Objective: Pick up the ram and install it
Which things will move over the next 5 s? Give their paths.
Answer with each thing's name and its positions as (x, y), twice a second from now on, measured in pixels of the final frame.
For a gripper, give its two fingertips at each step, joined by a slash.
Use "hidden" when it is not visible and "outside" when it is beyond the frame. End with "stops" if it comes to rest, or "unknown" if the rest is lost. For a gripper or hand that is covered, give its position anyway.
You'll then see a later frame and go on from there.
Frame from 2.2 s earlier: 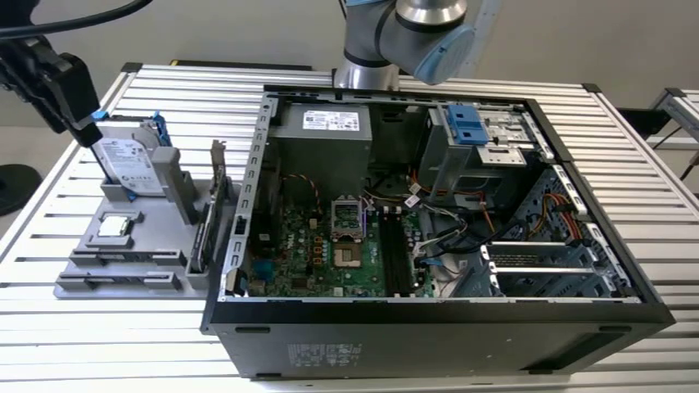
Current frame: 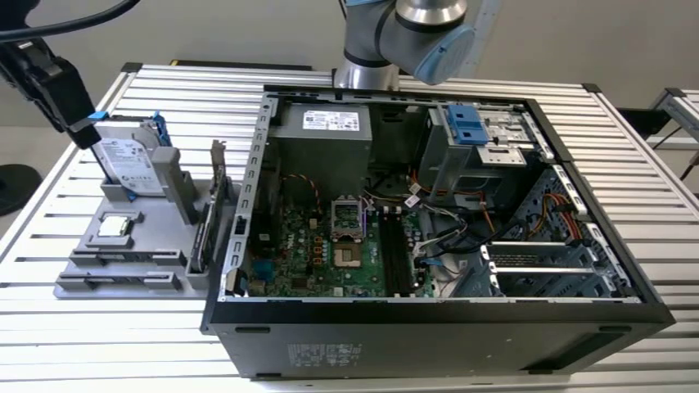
gripper: (97, 144)/(49, 110) (95, 145)/(50, 110) (94, 145)/(51, 109) (93, 146)/(52, 109) (92, 147)/(54, 109) (91, 147)/(54, 108) (90, 148)/(55, 108) (88, 149)/(56, 108) (86, 150)/(58, 107) (84, 151)/(61, 107) (81, 152)/(63, 107)

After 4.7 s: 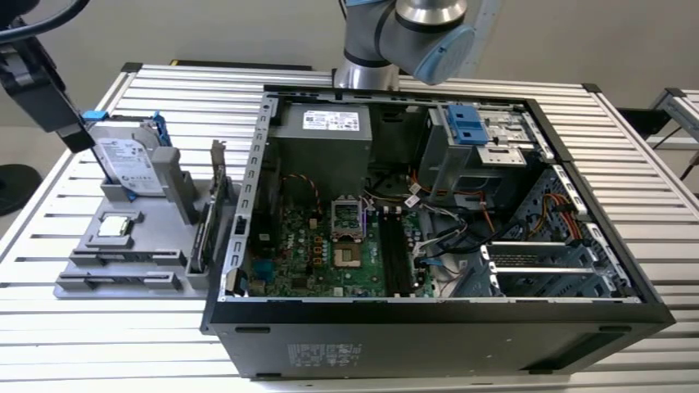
gripper: (83, 152)/(62, 107) (80, 153)/(64, 106) (77, 154)/(65, 106) (75, 155)/(67, 106) (72, 155)/(69, 106) (70, 156)/(70, 105) (67, 157)/(71, 105) (64, 158)/(73, 105) (61, 158)/(75, 105) stops

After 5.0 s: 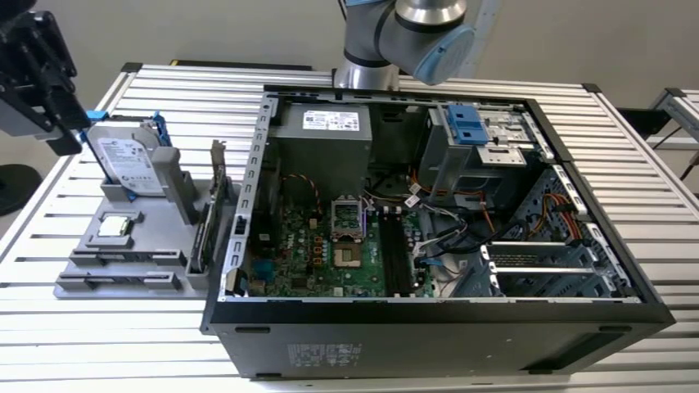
gripper: (56, 159)/(78, 105) (54, 160)/(79, 105) (52, 160)/(80, 105) (49, 161)/(82, 105) (47, 161)/(83, 106) stops

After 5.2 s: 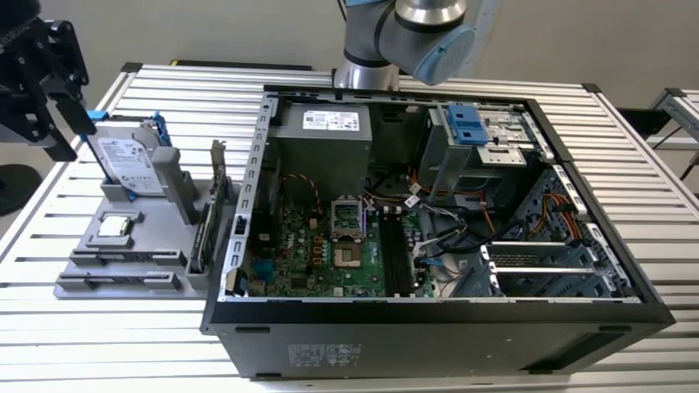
gripper: (46, 167)/(89, 111) (48, 170)/(90, 115) (51, 173)/(92, 117) (53, 176)/(94, 121) (56, 180)/(96, 124) (59, 183)/(98, 128) (61, 186)/(100, 131) (63, 188)/(101, 133) (65, 191)/(102, 135) stops

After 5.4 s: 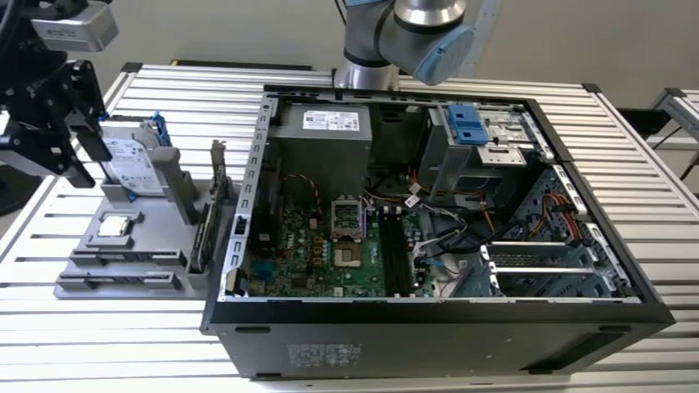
gripper: (68, 195)/(105, 140) (70, 196)/(106, 141) (71, 198)/(107, 143) (72, 200)/(108, 145) (74, 202)/(109, 147) (75, 203)/(110, 148) (76, 205)/(111, 150) (78, 207)/(112, 152) (81, 210)/(114, 156) (84, 214)/(116, 160) (87, 217)/(117, 163)

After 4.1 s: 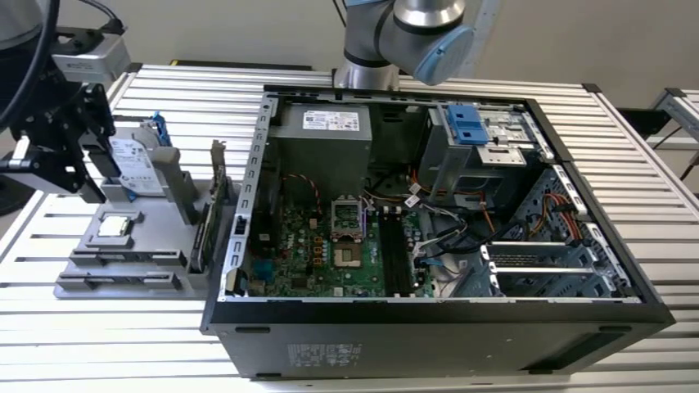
gripper: (81, 211)/(115, 156) (84, 215)/(117, 160) (87, 218)/(117, 163) (89, 221)/(117, 166) (86, 225)/(115, 170) (86, 231)/(114, 175) (84, 239)/(112, 181) (82, 246)/(111, 188) (81, 253)/(109, 193) (80, 259)/(109, 198) (80, 263)/(108, 203)

